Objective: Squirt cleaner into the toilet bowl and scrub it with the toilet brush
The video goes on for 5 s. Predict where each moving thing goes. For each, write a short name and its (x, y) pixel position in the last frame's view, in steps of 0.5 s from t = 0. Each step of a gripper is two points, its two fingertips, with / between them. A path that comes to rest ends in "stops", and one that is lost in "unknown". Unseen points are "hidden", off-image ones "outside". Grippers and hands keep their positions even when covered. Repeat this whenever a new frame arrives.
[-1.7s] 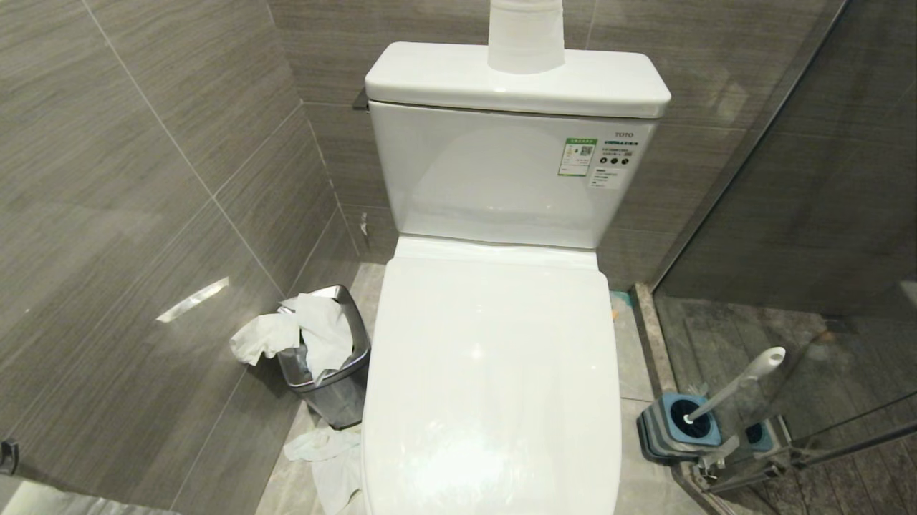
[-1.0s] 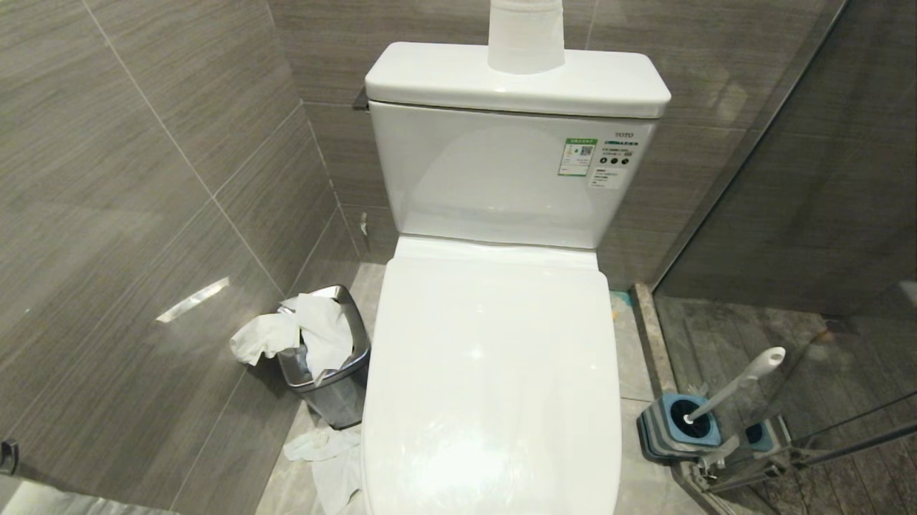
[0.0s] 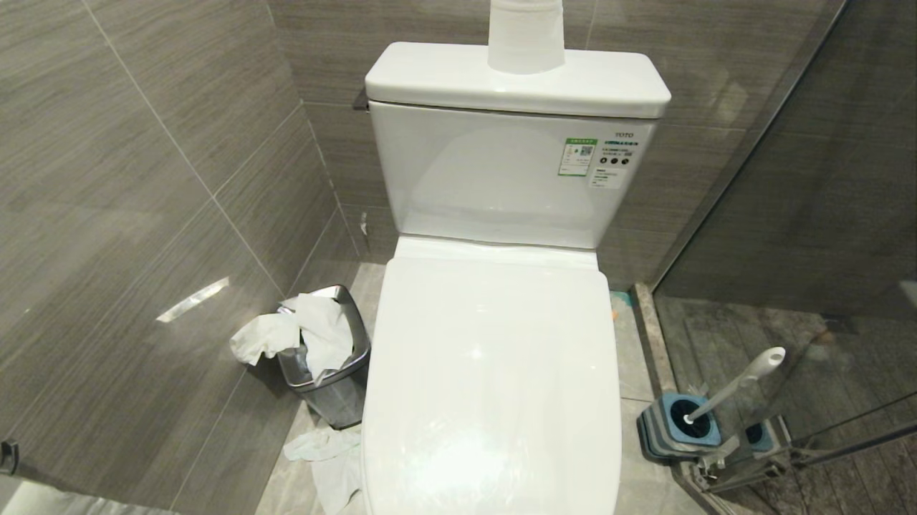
robot's left gripper: outside outside (26, 388)/(29, 389) (137, 322)/(139, 323) (216, 292)/(217, 292) (276, 283)/(278, 283) (329, 305)/(329, 305) (324, 336)/(325, 336) (324, 355)/(330, 353) (314, 377)/(331, 367) (309, 390)/(328, 378)

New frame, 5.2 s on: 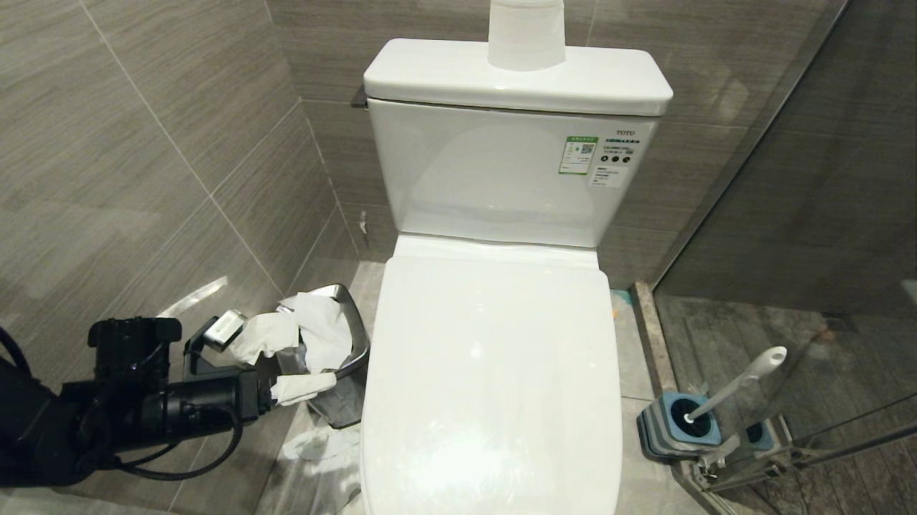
robot's left gripper: (311, 392)/(331, 381) (334, 402)/(355, 401) (347, 418)/(371, 420) (352, 424)/(376, 426) (352, 432)/(376, 433) (357, 435)/(380, 439) (368, 439)/(391, 447) (379, 454)/(403, 468) (398, 466)/(413, 475) (409, 430)/(415, 414) (399, 436)/(401, 421)

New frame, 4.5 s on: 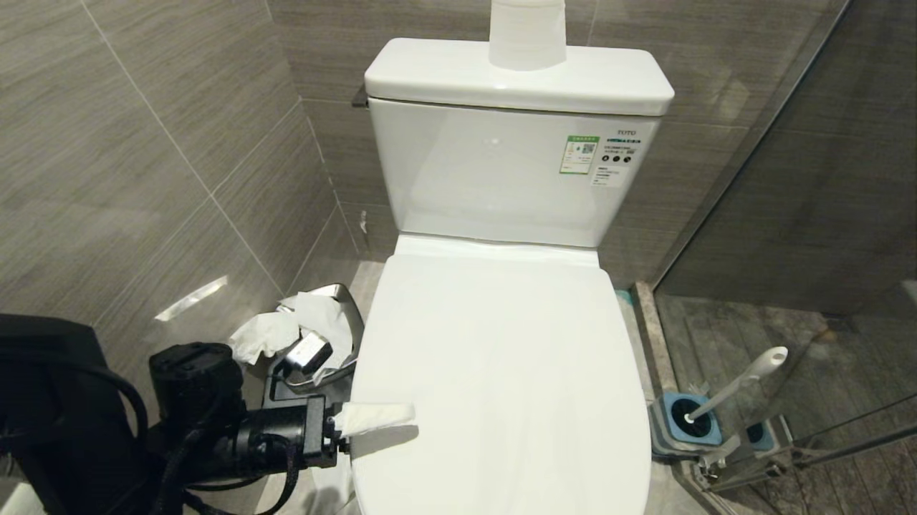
white toilet lid with seat: (500, 396) (502, 395) (504, 394) (507, 391) (511, 379) (518, 330) (520, 265) (523, 203) (522, 168) (521, 151) (521, 136)
robot's left gripper: (410, 430)/(416, 414) (400, 436)/(403, 421) (389, 427)/(386, 416) (387, 397)/(373, 378) (385, 368)/(360, 344) (386, 323)/(353, 291) (382, 268)/(339, 218) (386, 215)/(343, 150) (393, 183)/(358, 114) (385, 172)/(359, 107) (390, 153)/(370, 93)

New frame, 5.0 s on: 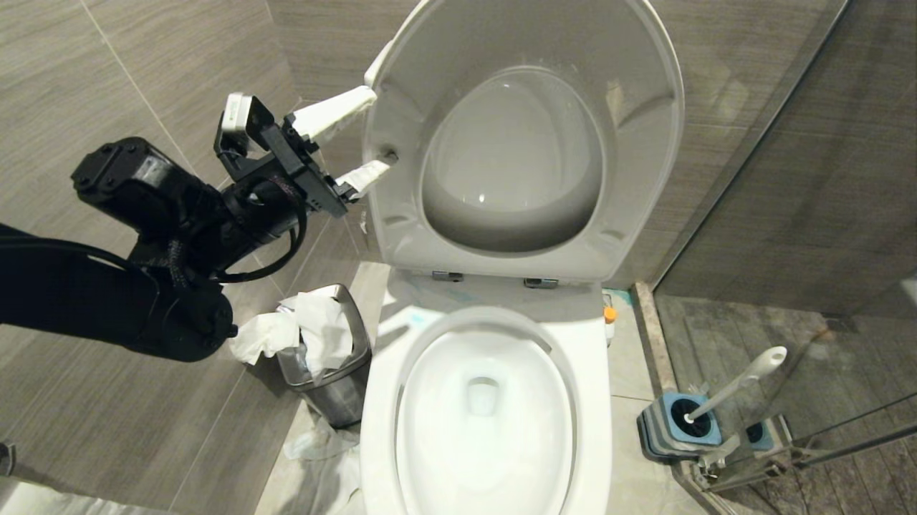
robot's left gripper: (390, 153)/(370, 93) (402, 155)/(397, 107) (404, 152)/(406, 110) (407, 151)/(417, 113) (408, 142)/(411, 95) (403, 154)/(393, 86) (390, 183)/(411, 126) (320, 139)/(380, 126) (180, 38)/(263, 17) outside outside

